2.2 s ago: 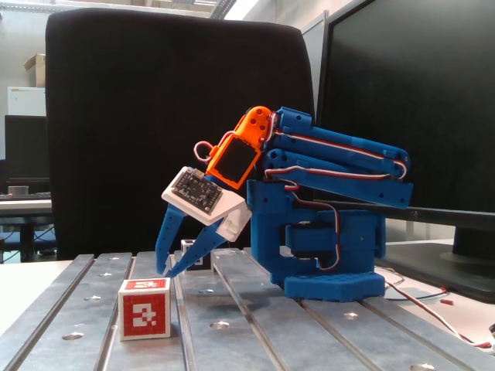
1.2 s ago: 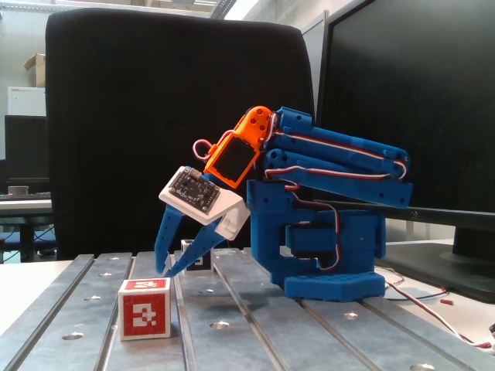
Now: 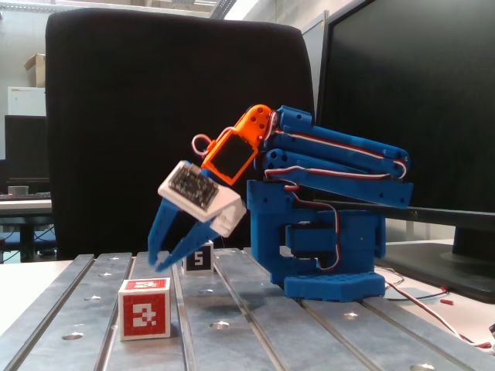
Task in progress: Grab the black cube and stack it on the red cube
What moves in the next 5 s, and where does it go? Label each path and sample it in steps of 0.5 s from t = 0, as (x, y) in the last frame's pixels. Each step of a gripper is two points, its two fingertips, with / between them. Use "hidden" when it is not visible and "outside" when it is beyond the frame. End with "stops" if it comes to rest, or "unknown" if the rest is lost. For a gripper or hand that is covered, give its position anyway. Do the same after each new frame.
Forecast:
gripper: (140, 259)/(140, 259) (132, 235)/(132, 235) (127, 213)/(127, 213) (120, 203)/(120, 203) (139, 206)/(139, 206) (157, 212)/(157, 212) (169, 224)/(169, 224) (166, 228)/(166, 228) (171, 242)/(197, 241) (177, 243)/(210, 240) (175, 243)/(214, 239)

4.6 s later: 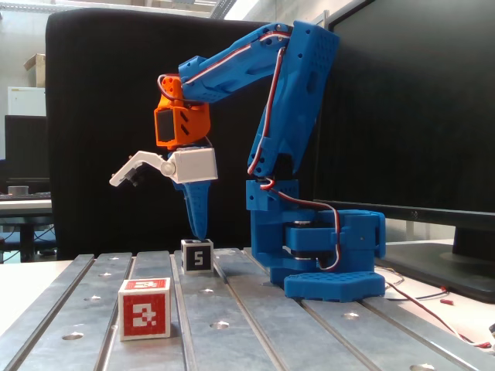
black cube: (197, 257) (197, 257) (197, 257) (197, 257) (197, 257) (197, 257) (198, 257) (194, 247) (187, 230) (178, 216) (164, 211)
gripper: (176, 243)/(208, 240) (175, 243)/(214, 239) (176, 243)/(215, 239) (177, 253)/(216, 249) (177, 265)/(217, 262) (178, 268)/(217, 264) (178, 268)/(204, 266) (178, 268)/(204, 266) (171, 251)/(197, 249) (163, 226)/(191, 224) (147, 220)/(179, 219)

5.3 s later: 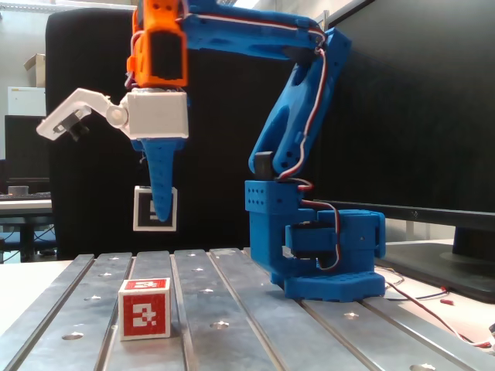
black cube: (155, 209) (162, 224) (154, 244) (145, 250) (144, 260) (142, 262) (145, 262) stops
gripper: (142, 225)/(178, 226) (135, 244)/(175, 244) (120, 264)/(162, 264) (112, 268)/(154, 269) (113, 278)/(155, 278) (111, 280)/(152, 281) (119, 280)/(160, 280) (120, 280)/(171, 281) (123, 276)/(194, 277) (122, 217)/(194, 216) (110, 194)/(173, 196)

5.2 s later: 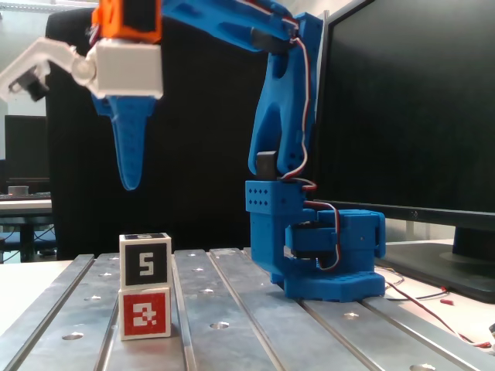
gripper: (107, 197)/(147, 197) (103, 201)/(103, 201) (63, 203)/(63, 203) (60, 186)/(60, 186) (80, 187)/(80, 187) (92, 185)/(92, 185) (95, 191)/(95, 191) (102, 219)/(102, 219) (122, 245)/(122, 245) (141, 261)/(141, 261) (151, 268)/(151, 268)

